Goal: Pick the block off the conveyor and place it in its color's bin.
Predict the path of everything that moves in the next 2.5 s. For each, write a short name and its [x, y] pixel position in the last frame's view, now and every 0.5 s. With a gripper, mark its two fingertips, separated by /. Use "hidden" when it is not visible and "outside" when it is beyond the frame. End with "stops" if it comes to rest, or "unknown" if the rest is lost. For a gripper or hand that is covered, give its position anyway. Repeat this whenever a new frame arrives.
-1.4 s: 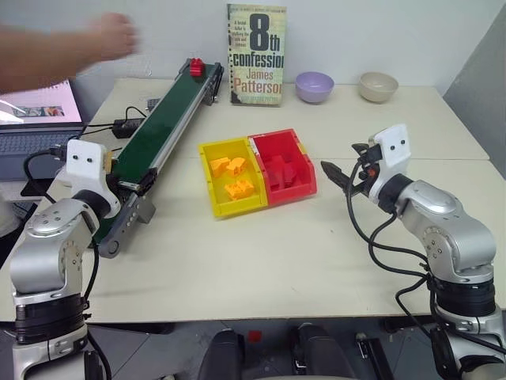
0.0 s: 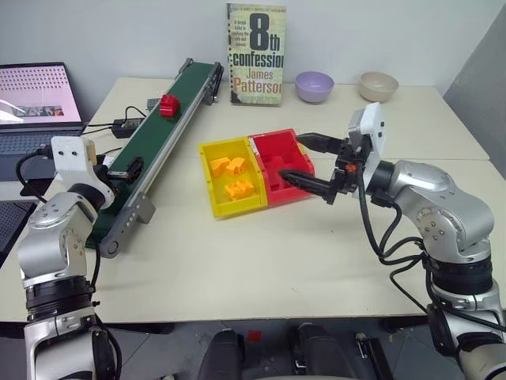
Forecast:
red block: [169, 106] [155, 125] [141, 146] [122, 169] [103, 179] [204, 137]
left gripper: [101, 156]/[140, 158] [104, 157]/[142, 159] [108, 162]/[146, 164] [105, 164]/[140, 167] [97, 168]/[124, 169] [210, 127]/[227, 135]
right gripper: [278, 173]/[296, 138] [271, 182]/[286, 144] [271, 186]/[285, 147] [271, 189]/[285, 151] [274, 191]/[288, 154] [300, 191]/[327, 164]

